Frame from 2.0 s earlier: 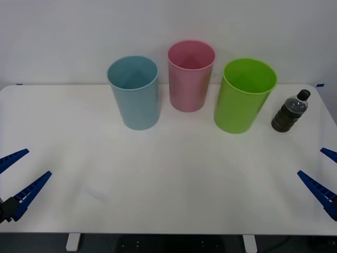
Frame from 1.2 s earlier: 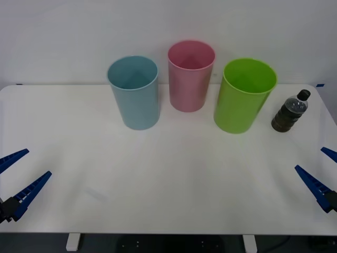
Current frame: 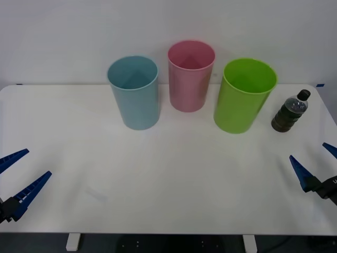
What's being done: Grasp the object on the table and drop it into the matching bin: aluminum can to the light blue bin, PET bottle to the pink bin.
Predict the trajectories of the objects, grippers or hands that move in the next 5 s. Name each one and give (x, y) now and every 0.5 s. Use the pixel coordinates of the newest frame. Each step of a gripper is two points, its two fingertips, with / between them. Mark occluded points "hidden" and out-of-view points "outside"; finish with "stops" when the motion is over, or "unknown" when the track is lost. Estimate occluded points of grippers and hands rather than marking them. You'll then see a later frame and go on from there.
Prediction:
PET bottle with dark drink and black cap: (290, 111) (290, 111) (290, 111) (290, 111) (290, 111) (290, 111) (292, 111) (293, 111) (300, 110) (310, 107) (321, 100)
robot's right gripper: (293, 157)/(323, 146) (290, 146)/(320, 138) (283, 135)/(312, 129) (279, 125)/(307, 121) (275, 116)/(303, 113) (273, 113)/(302, 110) (277, 112)/(296, 110) (282, 111)/(287, 111) (291, 112)/(296, 112) (301, 112)/(306, 112) (316, 98)/(321, 98)

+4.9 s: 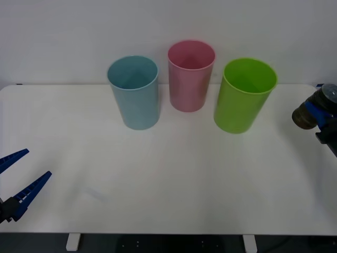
PET bottle with dark drink and black cap: (320, 103) (326, 79) (315, 49) (280, 33) (248, 24) (219, 19) (199, 18) (196, 20) (185, 66) (192, 84) (189, 84)
robot's right gripper: (314, 101)/(319, 101) (325, 76)/(331, 75) (314, 44)/(319, 43) (272, 32)/(276, 30) (235, 25)/(239, 23) (210, 22)/(214, 20) (189, 20)/(194, 19) (187, 19)/(194, 17) (177, 22)/(204, 14) (185, 26)/(213, 17) (206, 44)/(234, 31)

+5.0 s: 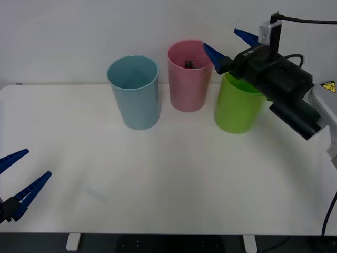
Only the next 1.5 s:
robot's right gripper: (206, 44)/(234, 31) (230, 65)/(257, 50) (249, 105)/(276, 83) (267, 138)/(294, 114)

